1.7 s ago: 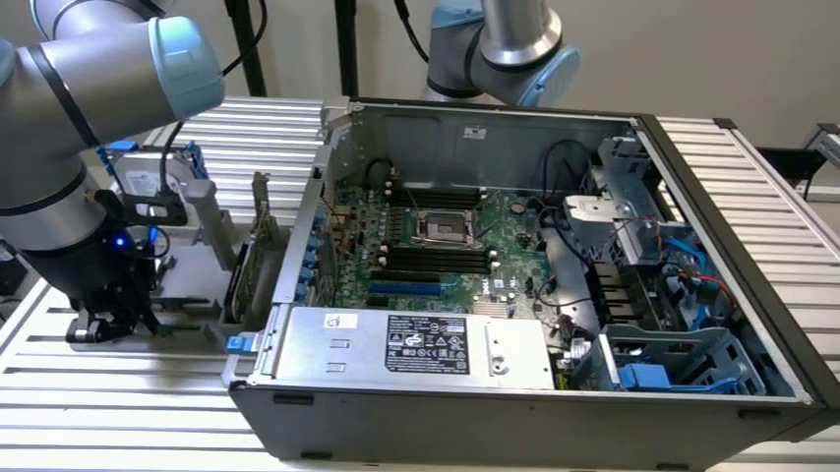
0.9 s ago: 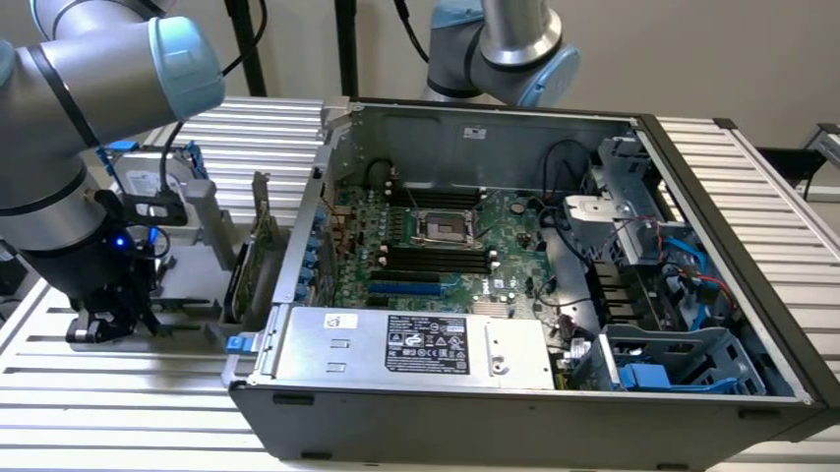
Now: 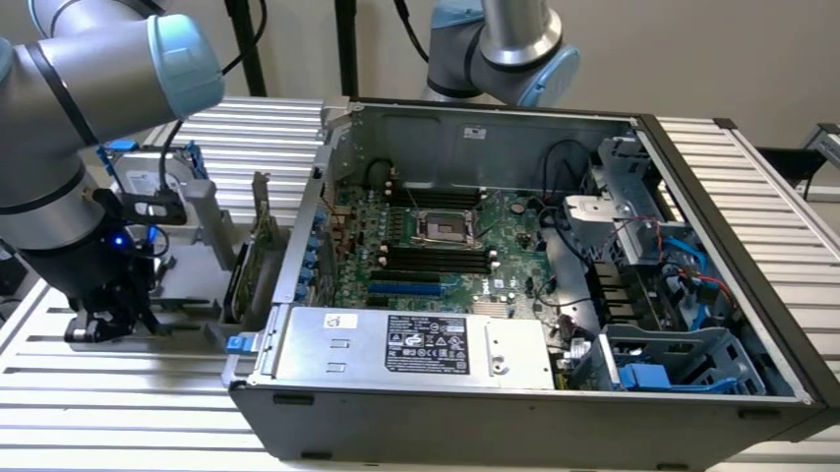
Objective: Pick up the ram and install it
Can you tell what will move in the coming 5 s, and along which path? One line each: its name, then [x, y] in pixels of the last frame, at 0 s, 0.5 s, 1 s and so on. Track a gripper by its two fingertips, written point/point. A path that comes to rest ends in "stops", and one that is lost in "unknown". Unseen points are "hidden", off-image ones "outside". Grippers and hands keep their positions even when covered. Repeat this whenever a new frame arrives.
green RAM stick: [144, 328] [138, 319] [133, 309] [131, 298] [129, 288] [128, 276] [132, 261] [142, 247] [161, 235] [181, 223] [201, 211]
gripper: [147, 329]/[145, 332] [142, 324]/[141, 326] [135, 313]/[134, 316] [129, 301]/[128, 304] [128, 288]/[127, 291] [131, 274]/[130, 277] [137, 259]/[135, 262] [146, 243]/[144, 246] [160, 228]/[158, 230] [181, 213]/[179, 216] [207, 205]/[206, 208]

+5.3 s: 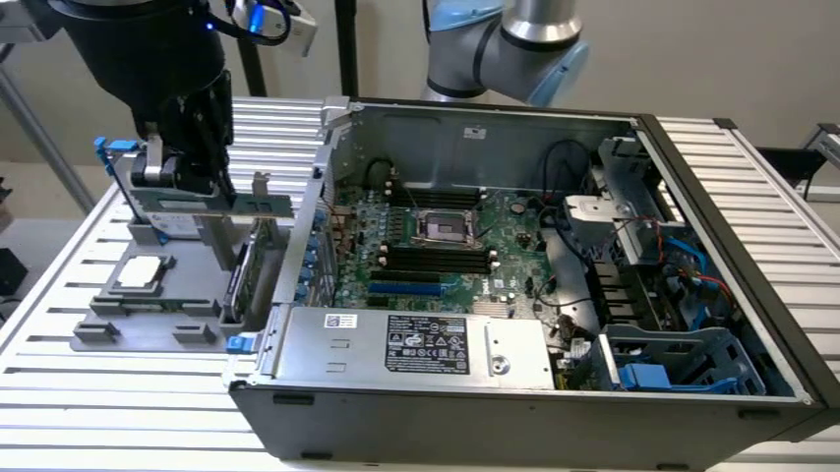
green RAM stick: [213, 203] [240, 199] [267, 199] [294, 199] [320, 199] [346, 198] [371, 198] [397, 197] [411, 191] [423, 183] [432, 179]
gripper: [223, 200]/[222, 203] [251, 196]/[250, 199] [278, 196]/[277, 198] [304, 196]/[303, 199] [329, 197]/[329, 200] [355, 197]/[355, 200] [381, 198]/[381, 201] [406, 196]/[406, 199] [421, 189]/[421, 191] [433, 180]/[433, 183] [441, 177]/[441, 179]

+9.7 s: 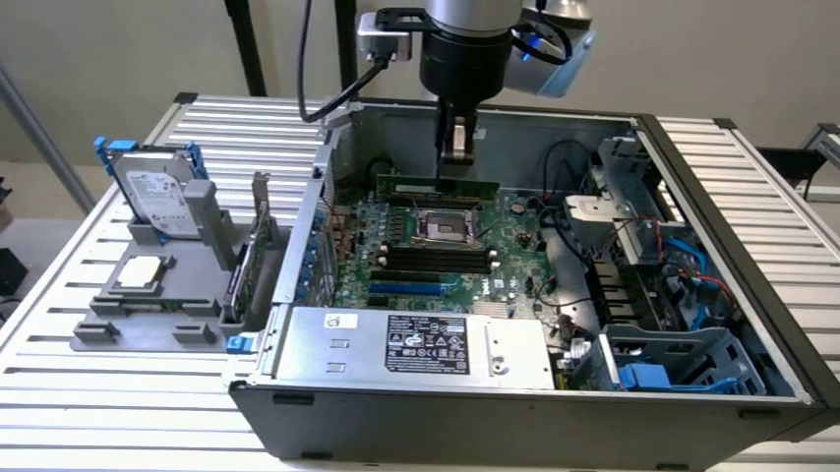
green RAM stick: [437, 187] [436, 191] [436, 195] [437, 202] [440, 209] [441, 217] [441, 225] [440, 232] [440, 240] stops
gripper: [444, 186]/[444, 188] [443, 189]/[443, 191] [442, 195]/[442, 197] [442, 201]/[442, 203] [446, 208]/[446, 210] [446, 217]/[446, 219] [446, 225]/[446, 227] [446, 232]/[446, 234] [445, 239]/[445, 241] [446, 244]/[446, 246] [448, 249]/[448, 251]

